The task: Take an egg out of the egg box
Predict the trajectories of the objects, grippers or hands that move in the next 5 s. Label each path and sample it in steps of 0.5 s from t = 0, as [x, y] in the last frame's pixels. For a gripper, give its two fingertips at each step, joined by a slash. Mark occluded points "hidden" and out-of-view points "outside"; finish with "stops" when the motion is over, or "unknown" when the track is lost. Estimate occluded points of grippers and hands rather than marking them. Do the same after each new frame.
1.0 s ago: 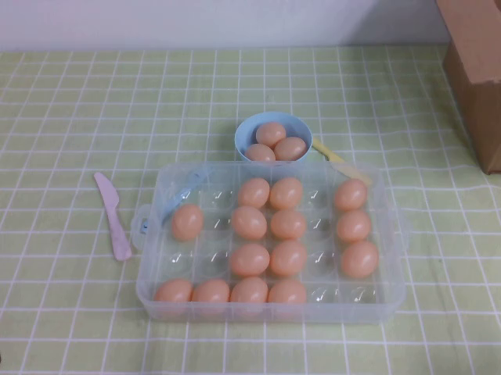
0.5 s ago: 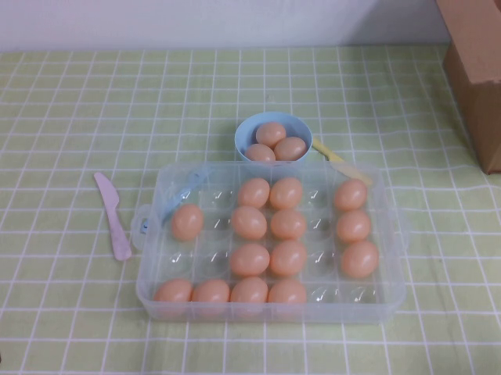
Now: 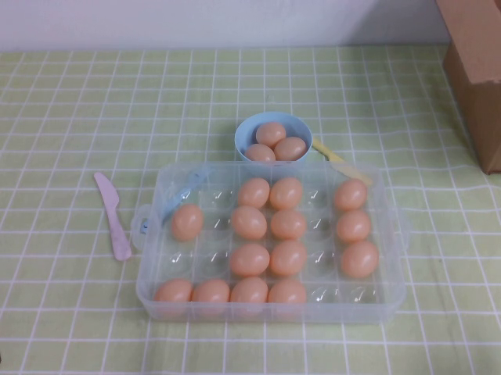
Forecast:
brown egg: [288, 224] [288, 224] [288, 224] [288, 224] [288, 224] [288, 224] [288, 224] [288, 224] hidden [274, 111] [275, 131]
robot's right gripper: outside outside outside outside [410, 211]/[410, 211] [330, 220]/[330, 220] [275, 220]/[293, 193] [280, 235]/[298, 210] [270, 183]/[287, 163] [271, 125]/[288, 108] [268, 134]/[294, 111]

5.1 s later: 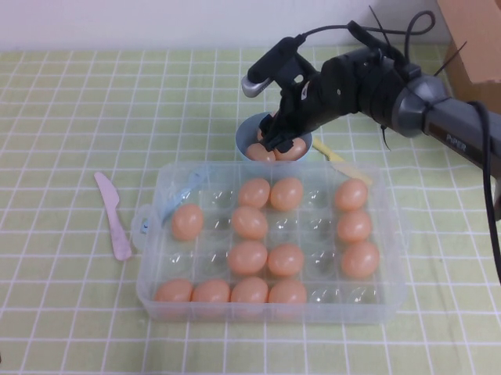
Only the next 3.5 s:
robot's right gripper: [268, 135]/[295, 112] [262, 87]/[293, 59] [305, 135]/[307, 133] [385, 191]/[385, 191] [473, 223]/[473, 223] outside outside outside

